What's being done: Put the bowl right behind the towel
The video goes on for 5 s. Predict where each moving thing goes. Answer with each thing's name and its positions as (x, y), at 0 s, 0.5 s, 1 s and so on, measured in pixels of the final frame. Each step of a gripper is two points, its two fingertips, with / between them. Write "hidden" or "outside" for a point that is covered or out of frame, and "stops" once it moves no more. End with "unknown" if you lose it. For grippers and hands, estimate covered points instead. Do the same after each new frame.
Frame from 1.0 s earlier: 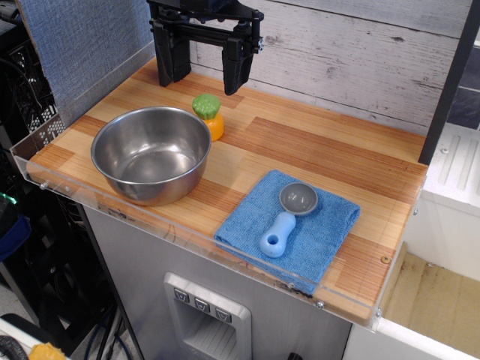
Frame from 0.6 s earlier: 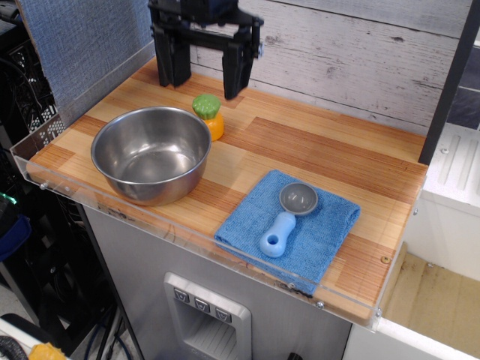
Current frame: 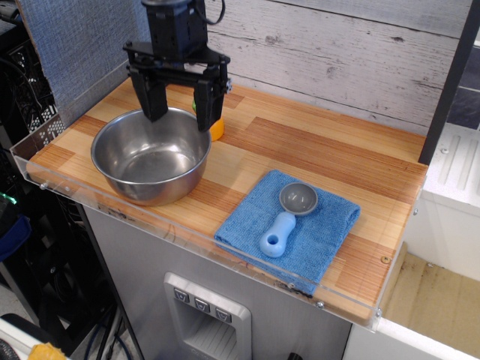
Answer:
stainless steel bowl: (151, 155) (151, 155) (151, 155) (149, 153) (135, 144) (121, 134) (175, 80) (273, 99) (308, 122) (317, 124) (318, 129)
black robot gripper: (154, 120)/(204, 131) (166, 142)/(215, 157) (173, 164)/(221, 178) (180, 170)/(213, 183) (172, 154)/(195, 163) (164, 137)/(176, 142) (223, 81)/(232, 85) (313, 102)/(322, 107) (345, 126)/(355, 130) (349, 122)/(363, 128) (322, 91)/(358, 101)

